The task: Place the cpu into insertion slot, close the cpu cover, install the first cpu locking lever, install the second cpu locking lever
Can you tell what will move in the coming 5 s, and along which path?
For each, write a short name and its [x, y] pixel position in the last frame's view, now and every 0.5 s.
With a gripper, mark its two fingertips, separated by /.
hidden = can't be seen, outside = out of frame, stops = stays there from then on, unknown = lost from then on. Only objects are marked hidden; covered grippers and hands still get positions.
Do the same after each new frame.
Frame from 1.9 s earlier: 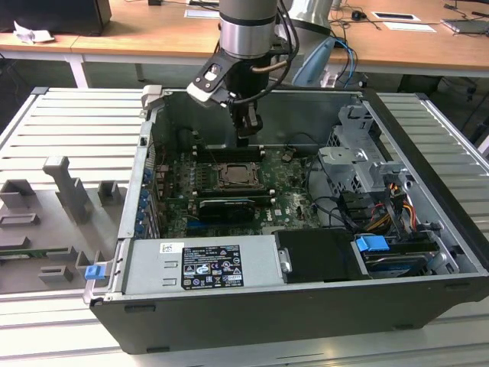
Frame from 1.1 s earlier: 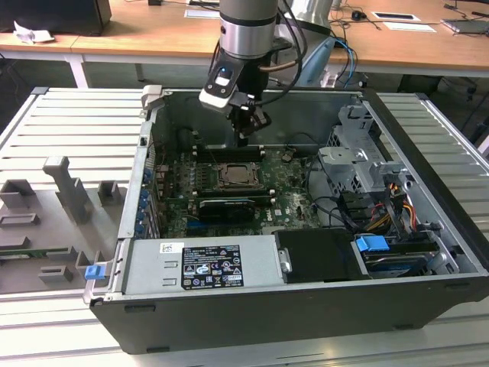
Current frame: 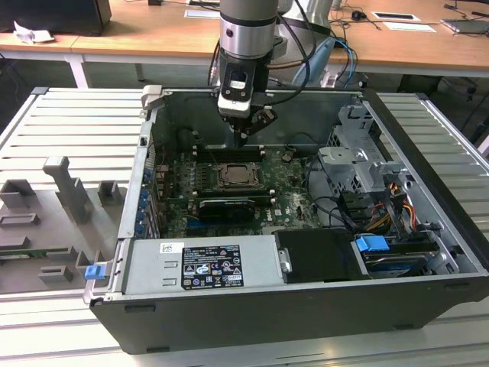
gripper: [240, 148]/[240, 148] [240, 148]/[239, 148] [239, 148]/[239, 148] [239, 148]/[239, 148] [239, 148]/[238, 148] [238, 148]/[238, 148] [238, 149]/[237, 149] [228, 150]/[227, 150] [223, 152]/[223, 152] [217, 153]/[216, 153] [210, 153]/[209, 153]

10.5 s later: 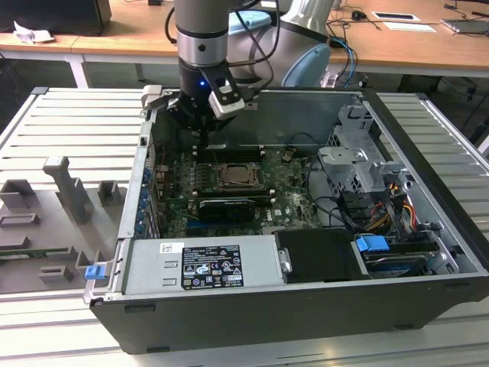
metal cpu locking lever: [214, 151] [215, 150] [216, 150] [221, 151] [225, 153] [229, 154] [234, 156] stops
gripper: [205, 148]/[204, 148] [209, 148]/[208, 148] [210, 148]/[210, 148] [213, 148]/[212, 148] [218, 148]/[218, 148] [224, 148]/[224, 148] [226, 149]/[226, 149] [227, 150]/[226, 150] [228, 151]/[227, 151] stops

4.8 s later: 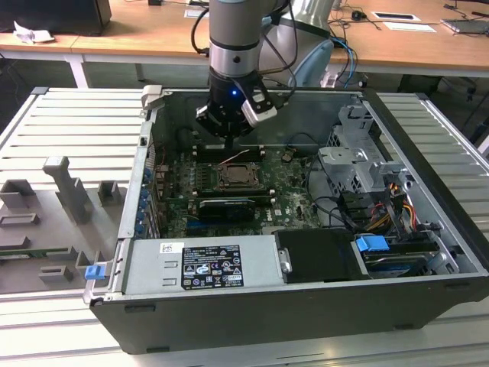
gripper: [229, 152]/[229, 152] [233, 153]/[233, 153] [234, 152]/[233, 152] [236, 153]/[236, 153] [237, 153]/[236, 153] [237, 153]/[236, 153] [237, 153]/[237, 154] [238, 154]/[238, 154] [239, 155]/[239, 155] [241, 157]/[241, 157] [243, 158]/[242, 158]

